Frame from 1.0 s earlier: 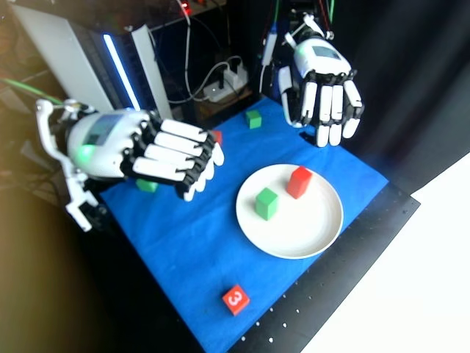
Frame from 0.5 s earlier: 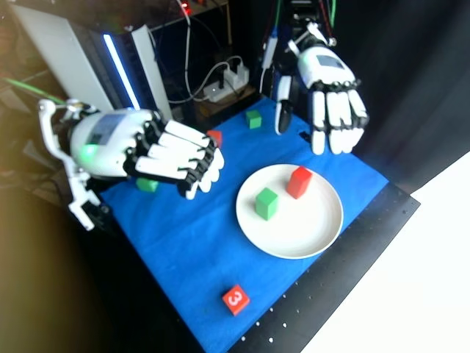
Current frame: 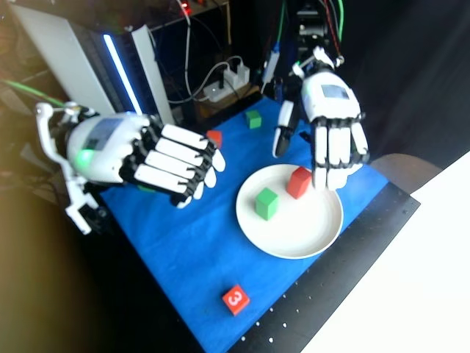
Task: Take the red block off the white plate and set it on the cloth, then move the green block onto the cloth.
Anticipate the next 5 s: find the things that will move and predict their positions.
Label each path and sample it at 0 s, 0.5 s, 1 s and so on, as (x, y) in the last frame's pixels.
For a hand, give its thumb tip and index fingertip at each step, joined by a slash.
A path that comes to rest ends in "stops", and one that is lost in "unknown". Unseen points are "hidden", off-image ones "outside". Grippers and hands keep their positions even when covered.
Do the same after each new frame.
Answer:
red rectangular block: (299, 182) (299, 182) (298, 183) (296, 175) (281, 143) (263, 135) (265, 142) (265, 146) (265, 150) (264, 153) (264, 154)
left robot hand: (185, 158)/(221, 168) (186, 159)/(219, 169) (186, 160)/(217, 171) (185, 160)/(217, 172) (185, 162)/(217, 173) (185, 162)/(217, 173) (185, 161)/(217, 172) (199, 168)/(232, 178) (216, 176)/(251, 185) (234, 184)/(269, 192) (244, 189)/(276, 195)
right robot hand: (276, 155)/(319, 188) (280, 168)/(309, 200) (292, 171)/(303, 190) (294, 162)/(301, 176) (277, 129)/(280, 136) (259, 122)/(262, 127) (249, 118)/(263, 137) (255, 113)/(278, 132) (264, 108)/(297, 122) (273, 103)/(315, 112) (277, 103)/(319, 111)

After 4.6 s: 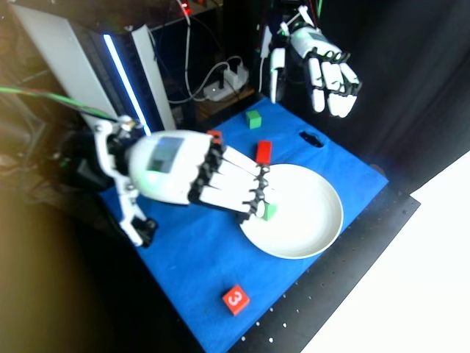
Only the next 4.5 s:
green rectangular block: (267, 204) hidden hidden hidden hidden (242, 181) (225, 179) (208, 177) (202, 188) (192, 185)
left robot hand: (237, 185)/(273, 193) (246, 190)/(277, 196) (255, 194)/(281, 198) (261, 195)/(284, 197) (256, 183)/(277, 181) (231, 178)/(251, 174) (214, 176)/(233, 173) (196, 174)/(214, 173) (187, 173)/(211, 174) (173, 166)/(209, 172)
right robot hand: (275, 101)/(319, 110) (277, 103)/(319, 111) (280, 104)/(319, 111) (282, 105)/(319, 112) (283, 104)/(320, 111) (285, 100)/(322, 106) (284, 98)/(323, 105) (282, 96)/(324, 103) (282, 96)/(322, 103) (288, 89)/(332, 91)

